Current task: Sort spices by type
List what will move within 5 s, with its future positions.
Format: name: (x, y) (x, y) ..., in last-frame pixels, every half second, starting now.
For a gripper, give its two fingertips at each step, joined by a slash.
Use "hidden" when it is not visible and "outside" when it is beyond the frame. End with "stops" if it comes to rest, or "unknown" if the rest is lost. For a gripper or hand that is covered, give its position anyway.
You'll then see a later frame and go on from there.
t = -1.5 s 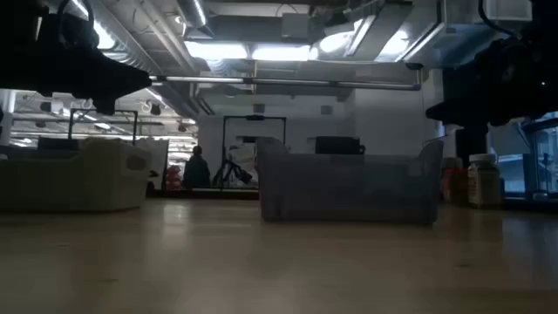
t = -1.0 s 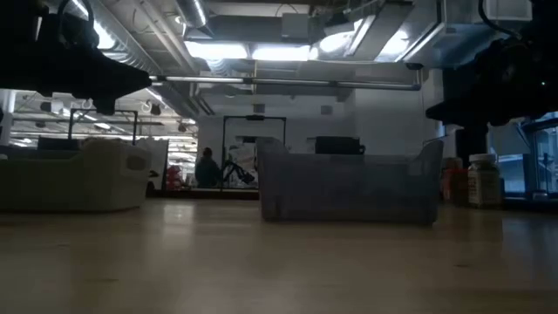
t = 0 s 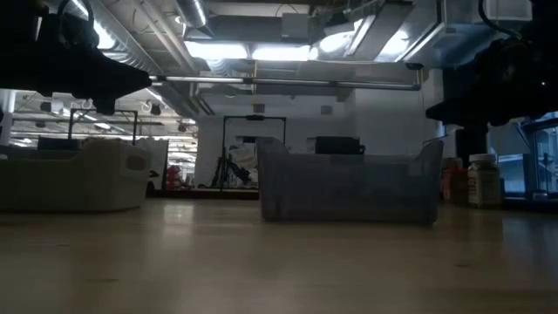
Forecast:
robot's left gripper: (150, 83)/(148, 79) (150, 81)/(148, 78) (151, 71)/(150, 68) (138, 16)/(138, 14) outside outside (184, 4)/(186, 4) stops
robot's right gripper: (426, 119)/(426, 120) (425, 117)/(425, 117) (419, 76)/(419, 76) (416, 62)/(417, 62) (429, 34)/(429, 34) (418, 69)/(419, 69) (448, 106)/(448, 106) (463, 99)/(463, 99) (484, 80)/(484, 80) (489, 71)/(497, 79) (479, 71)/(491, 80)

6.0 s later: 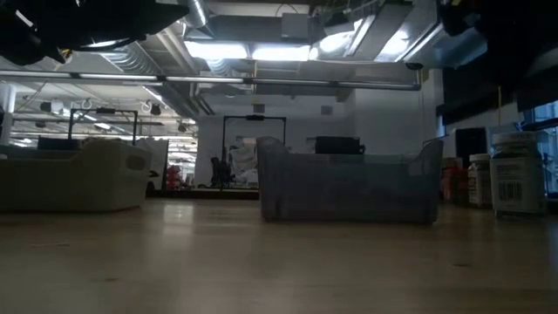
white-capped spice bottle with barcode label: (518, 174) (518, 174) (518, 174) (513, 168) (491, 135) (468, 102) (427, 89) (380, 81) (334, 72) (311, 104) (295, 147)
robot's right gripper: (496, 86)/(508, 93) (513, 128)/(526, 125) (509, 155)/(520, 150) (516, 174)/(523, 170) (503, 158)/(506, 157) (470, 98)/(473, 105) (423, 64)/(425, 78) (385, 63)/(383, 79) (333, 57)/(333, 70) (312, 118)/(312, 120) (299, 144)/(299, 142)

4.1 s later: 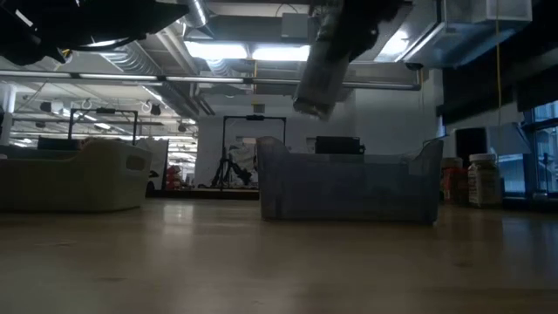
white-capped spice bottle with barcode label: (324, 71) (308, 113) (292, 151) (282, 167) (279, 170) stops
translucent gray plastic bin: (350, 183) (350, 183) (347, 183) (338, 183) stops
robot's right gripper: (329, 68)/(328, 79) (309, 128)/(309, 129) (297, 146)/(297, 144) (293, 164)/(292, 160) (286, 164)/(287, 159) (284, 148)/(286, 146) (331, 90)/(329, 95) (385, 58)/(389, 55) (418, 62)/(431, 56) (427, 75)/(444, 67) (424, 79)/(442, 69)

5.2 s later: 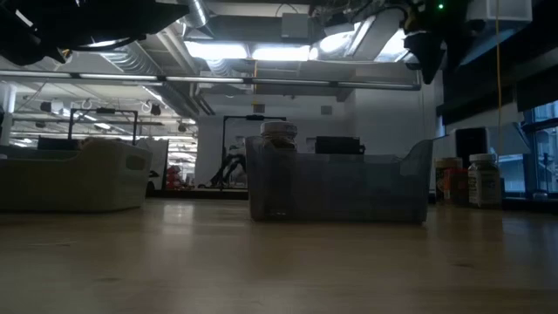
white-capped spice bottle with pale label: (484, 181) (484, 181) (484, 181) (484, 181) (484, 181) (484, 181) (484, 181) (479, 180) (469, 180) (459, 180) (458, 178)
robot's right gripper: (429, 85)/(452, 75) (430, 92)/(453, 82) (434, 109)/(456, 97) (468, 145)/(490, 128) (472, 162)/(496, 146) (469, 167)/(493, 150) (464, 167)/(489, 150) (470, 183)/(495, 166) (450, 192)/(476, 182) (448, 193)/(469, 186) (448, 192)/(461, 187)

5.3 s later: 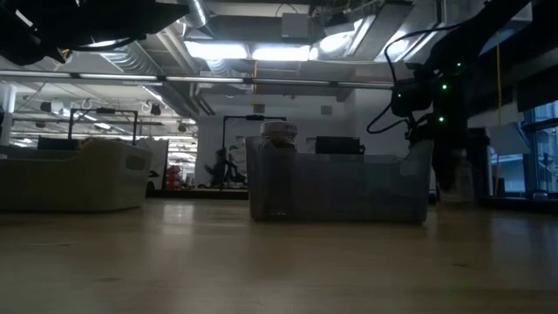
white-capped spice bottle with pale label: (456, 177) (425, 167) (389, 107) (370, 103) (353, 104) (340, 120) (332, 151) (326, 171) stops
robot's left gripper: (186, 9)/(188, 9) (186, 9)/(188, 9) (186, 9)/(188, 9) (186, 9)/(188, 9) (186, 9)/(188, 9) (186, 9)/(188, 9) (186, 9)/(188, 9) (186, 9)/(188, 9) (186, 9)/(188, 9) (186, 9)/(188, 9) (207, 32)/(211, 30)
robot's right gripper: (445, 188)/(458, 185) (417, 163)/(429, 163) (372, 112)/(380, 117) (347, 66)/(349, 78) (336, 86)/(337, 97) (327, 139)/(328, 145) (322, 176)/(323, 177) (310, 174)/(315, 175) (326, 145)/(328, 151) (351, 98)/(350, 110) (370, 61)/(368, 74)

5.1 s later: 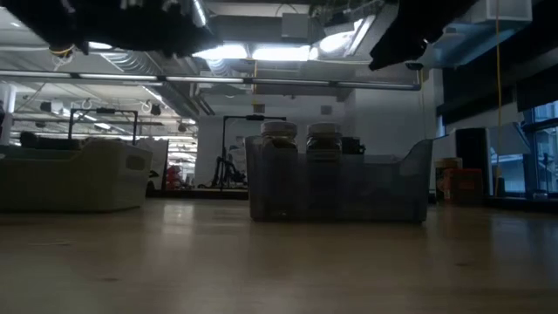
robot's left gripper: (218, 50)/(224, 46) (235, 72)/(244, 69) (251, 84)/(261, 77) (280, 112)/(291, 110) (288, 138)/(298, 138) (290, 151)/(300, 153) (292, 158)/(302, 160) (293, 170)/(302, 173) (296, 170)/(302, 173) (290, 158)/(297, 162) (272, 103)/(279, 103)
robot's right gripper: (370, 57)/(370, 68) (348, 40)/(351, 48) (347, 22)/(343, 33) (349, 27)/(347, 36) (353, 45)/(350, 54) (353, 45)/(350, 54) (355, 49)/(351, 58) stops

